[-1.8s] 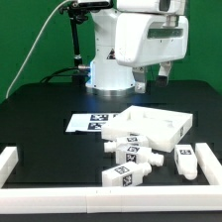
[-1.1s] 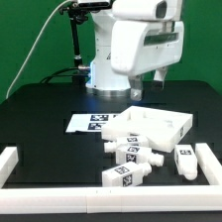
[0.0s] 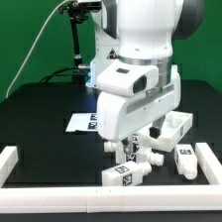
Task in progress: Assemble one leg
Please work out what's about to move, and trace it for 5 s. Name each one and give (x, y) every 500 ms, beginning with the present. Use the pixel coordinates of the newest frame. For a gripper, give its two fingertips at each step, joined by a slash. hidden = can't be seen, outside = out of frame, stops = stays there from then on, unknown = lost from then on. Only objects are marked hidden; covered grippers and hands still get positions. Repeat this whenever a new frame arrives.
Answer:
white table leg: (138, 156) (138, 156) (138, 155) (135, 144) (105, 124) (62, 121) (55, 138) (50, 155) stops
gripper: (133, 152)/(153, 138) (135, 158)/(155, 144) (136, 159)/(154, 146) (140, 153)/(148, 147) (108, 120)/(117, 115) (69, 115)/(79, 110) (56, 131)/(67, 125) (48, 155)/(59, 148) (49, 152)/(73, 138) (74, 143)/(106, 131) (104, 149)/(128, 137)

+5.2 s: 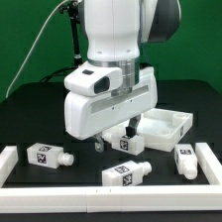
white table leg: (124, 143) (124, 143) (126, 143) (127, 143) (127, 143) (123, 145) (109, 136) (68, 116) (63, 118) (48, 131) (45, 133)
gripper: (104, 149)/(128, 136) (120, 148)/(143, 136) (123, 150)/(145, 137) (126, 149)/(147, 136) (124, 154)/(145, 141) (123, 153)/(140, 143) (112, 141)/(122, 135) (71, 122)/(82, 117) (65, 124)/(75, 119) (50, 138)/(60, 132) (45, 140)/(58, 132)

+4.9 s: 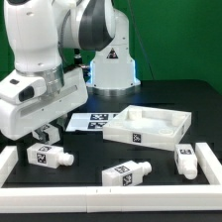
white table leg: (126, 175) (126, 175) (126, 175) (126, 175) (126, 175) (126, 175) (126, 175) (126, 174) (114, 145) (93, 128) (83, 115)
gripper: (46, 139)/(57, 133) (49, 130)/(75, 119) (80, 124)/(116, 119) (79, 126)/(117, 121) (98, 137)/(136, 140) (106, 144)/(140, 151) (112, 168)/(145, 177) (122, 172)/(136, 176) (104, 131)/(118, 133) (102, 132)/(116, 134) (76, 110)/(89, 110)

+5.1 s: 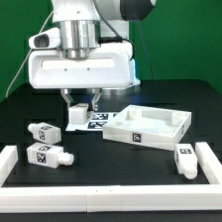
white table leg: (81, 113) (78, 111) (78, 115) (84, 124) (84, 127) stops
gripper: (75, 110)/(89, 110) (70, 109)/(82, 110) (73, 111)/(85, 112) (78, 121)/(90, 121) (76, 121)/(92, 121) (79, 112)/(107, 109) (122, 112)/(154, 111) (141, 119)/(175, 118) (154, 133)/(190, 131) (162, 140)/(198, 138) (160, 148)/(195, 146)

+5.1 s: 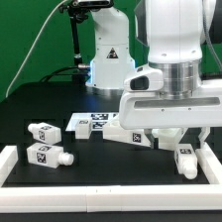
white table leg: (186, 161) (186, 161) (179, 161) (178, 155) (181, 144) (185, 134) (184, 156) stops
gripper: (159, 148)/(195, 147) (159, 151)/(194, 150) (157, 151)/(191, 151) (166, 151)/(182, 151) (163, 139)/(179, 139) (184, 102)/(199, 101) (189, 103)/(202, 102) (177, 111)/(202, 110) (168, 119)/(204, 116) (169, 145)/(207, 144) (166, 150)/(203, 149)

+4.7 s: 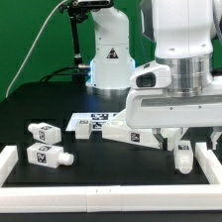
white table leg: (184, 156) (184, 156) (184, 156) (180, 156) (184, 141) (196, 125) (206, 121) (206, 129) (204, 134) stops
gripper: (169, 148)/(207, 147) (156, 153)/(193, 153) (158, 154)/(194, 154) (161, 156)/(188, 157) (168, 155)/(183, 155) (193, 124)/(209, 124) (197, 123)/(213, 123) (200, 133)/(215, 133) (196, 136)/(212, 136) (181, 108)/(214, 108) (165, 103)/(199, 102)

